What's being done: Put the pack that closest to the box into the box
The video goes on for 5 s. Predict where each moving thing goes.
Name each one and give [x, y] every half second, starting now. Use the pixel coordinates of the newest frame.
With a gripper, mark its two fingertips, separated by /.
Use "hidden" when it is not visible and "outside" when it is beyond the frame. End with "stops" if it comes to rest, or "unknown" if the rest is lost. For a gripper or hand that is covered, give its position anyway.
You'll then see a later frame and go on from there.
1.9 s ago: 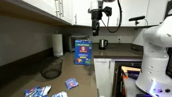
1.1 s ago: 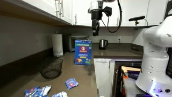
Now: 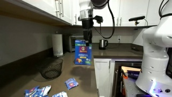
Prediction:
gripper: [91, 43]/[88, 46] [81, 52]/[77, 56] [84, 53]/[80, 57] [87, 60]/[85, 65] [81, 60]/[79, 66] [76, 63]/[74, 68] [76, 69]/[74, 76] [72, 73]/[70, 81] [70, 77]/[69, 82] [70, 78]/[69, 82] [70, 80]/[70, 82]

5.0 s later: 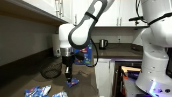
blue snack pack: [72, 82] [77, 80] [82, 66] [85, 50] [84, 37] [86, 33] [87, 34] [86, 37] [85, 38] [84, 39] hidden
gripper: [70, 80]/[70, 82] [74, 79]/[74, 79] [83, 66]/[83, 66] [83, 48]/[83, 48] [83, 36]/[82, 36] [84, 31]/[84, 31] [87, 32]/[87, 32] [85, 36]/[85, 36] [83, 36]/[83, 36] [84, 37]/[84, 37] [83, 35]/[80, 37]

